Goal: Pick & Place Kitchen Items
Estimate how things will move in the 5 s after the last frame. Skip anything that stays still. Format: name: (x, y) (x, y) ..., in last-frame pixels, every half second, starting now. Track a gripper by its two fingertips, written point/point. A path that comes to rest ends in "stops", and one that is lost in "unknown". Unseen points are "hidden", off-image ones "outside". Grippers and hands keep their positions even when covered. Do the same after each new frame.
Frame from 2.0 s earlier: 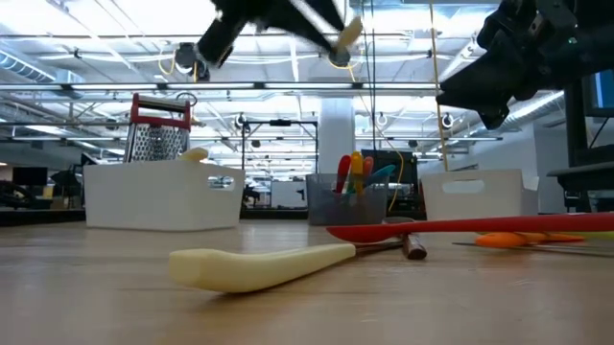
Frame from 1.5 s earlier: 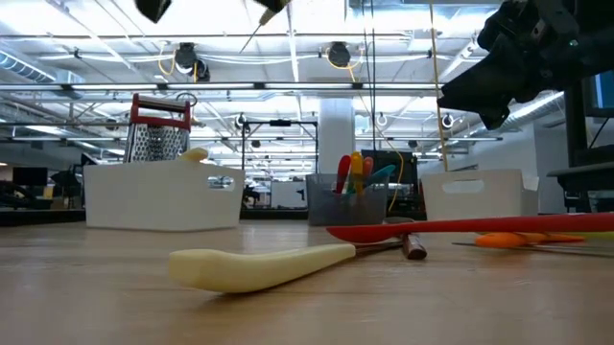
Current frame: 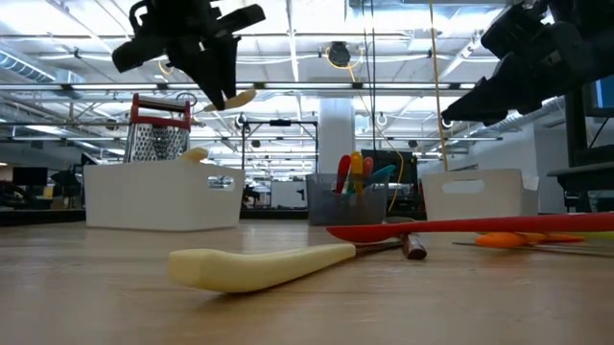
cream-handled knife: (226, 103) (257, 92) (290, 78) (304, 57) (314, 33) hidden hidden hidden hidden hidden hidden
robot's left gripper: (231, 106)/(235, 104) (252, 97)/(255, 94) (295, 83)/(296, 78) (291, 55)/(291, 49) (301, 32)/(300, 27) (322, 0)/outside outside outside outside outside outside
robot's right gripper: (449, 120)/(443, 126) (450, 122)/(444, 127) (451, 125)/(445, 130) (451, 125)/(445, 130) (451, 125)/(445, 130) (476, 50)/(461, 68) outside/(423, 16) outside/(408, 13) outside outside/(383, 25) outside/(386, 22)

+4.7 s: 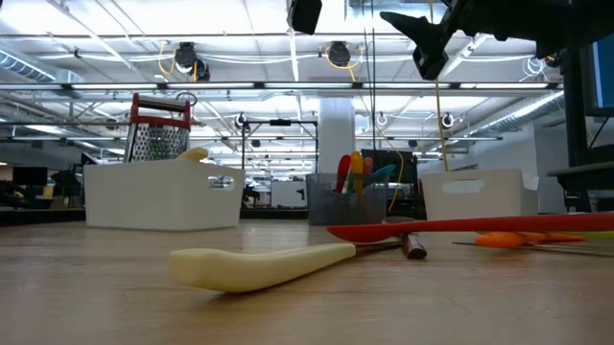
cream-handled knife: hidden hidden hidden hidden (417, 5) (412, 22) (424, 12) (365, 12) (281, 19) (232, 66) (224, 98)
robot's right gripper: outside/(381, 24) outside/(390, 18) outside/(379, 22) outside/(365, 36) (372, 15)/(369, 24) (374, 30)/(372, 38) (397, 16)/(394, 24) (339, 10)/(337, 19) (260, 13)/(259, 22) (214, 62)/(214, 69) (205, 97)/(206, 103)

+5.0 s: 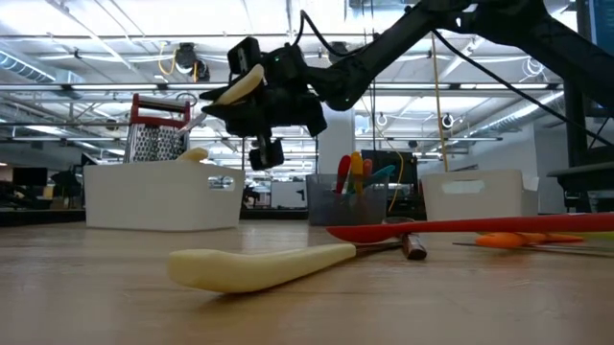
cream-handled knife: (224, 98) (224, 94) (233, 110) (238, 119) (237, 122) (231, 125) (226, 131) (212, 147) (198, 163) (190, 172) (190, 172)
robot's right gripper: (205, 97)/(206, 103) (206, 96)/(207, 103) (207, 106)/(209, 114) (217, 127)/(220, 135) (211, 117)/(215, 130) (209, 119)/(213, 132) (205, 113)/(213, 142) (204, 113)/(211, 140) (221, 70)/(225, 96) (304, 27)/(304, 32) (409, 62)/(409, 62)

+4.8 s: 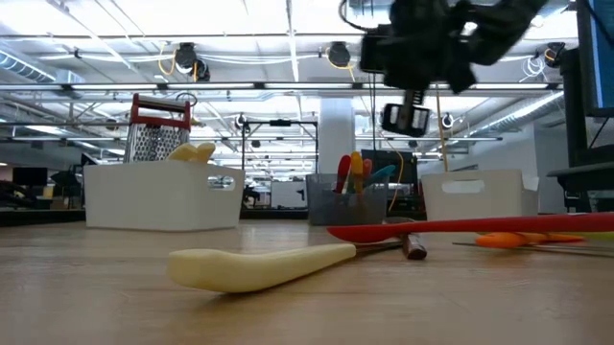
cream-handled knife: (282, 264) (282, 264) (282, 264) (282, 264) (282, 264) (282, 264) (282, 264) (282, 264) (282, 264) (300, 266) (329, 270)
robot's left gripper: outside outside outside (483, 38)/(489, 32) (464, 76)/(494, 53) (379, 136)/(504, 48) (376, 134)/(509, 39) (323, 179)/(411, 130) (315, 204)/(387, 171) (321, 252)/(396, 226) (308, 286)/(383, 270)
robot's right gripper: (371, 54)/(371, 54) (455, 44)/(455, 44) (488, 28)/(488, 28) (512, 9)/(511, 9) (511, 9)/(511, 9) (511, 9)/(510, 10) (511, 9)/(510, 10) (511, 9)/(510, 10) (510, 11)/(509, 12) (504, 16)/(504, 17) (487, 33)/(486, 34)

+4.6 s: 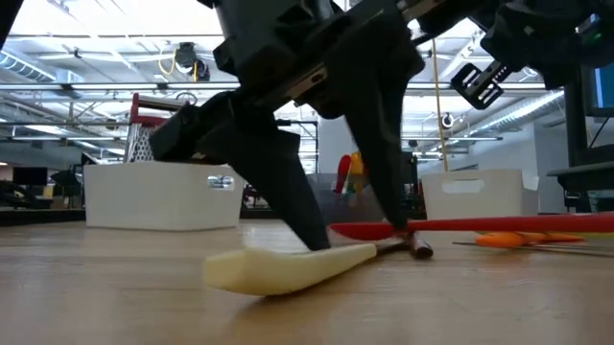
cream-handled knife: (305, 266) (335, 270) (364, 274) (420, 278) (445, 279) (459, 279) (465, 280) stops
metal utensil with brown wooden handle: (413, 240) (415, 240) (417, 240) (420, 240) stops
robot's left gripper: (325, 266)/(402, 242) (295, 298)/(369, 287) (336, 290)/(415, 268) (399, 254)/(481, 215) (371, 258)/(447, 227) (396, 245)/(463, 213) (404, 280)/(470, 250) (344, 291)/(409, 273) (350, 284)/(412, 264) (390, 255)/(441, 236) (393, 254)/(444, 235)
robot's right gripper: (501, 19)/(500, 20) (484, 35)/(484, 35) (477, 40)/(476, 41) (476, 41)/(475, 41) (476, 41)/(475, 42) (476, 41)/(475, 42) (477, 42)/(476, 43) (483, 57)/(482, 57) (481, 50)/(480, 51) stops

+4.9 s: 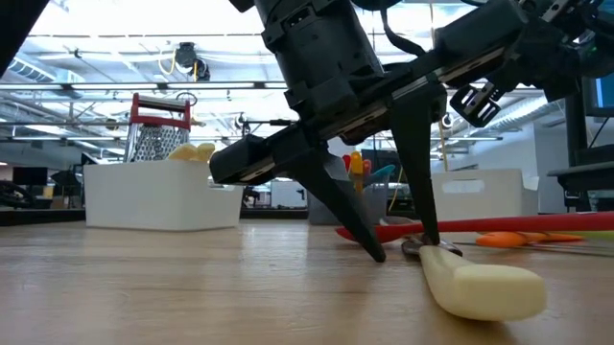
cream-handled knife: (466, 280) (466, 280) (466, 280) (466, 280) (466, 280) (415, 273) (329, 262) (295, 258) stops
robot's left gripper: (393, 254)/(444, 235) (395, 251)/(443, 232) (464, 131)/(514, 99) (486, 132)/(543, 92) (535, 213)/(605, 170) (424, 295)/(495, 268) (388, 216)/(442, 195) (326, 148)/(376, 129) (296, 148)/(407, 102) (292, 151)/(422, 92) (294, 254)/(403, 230)

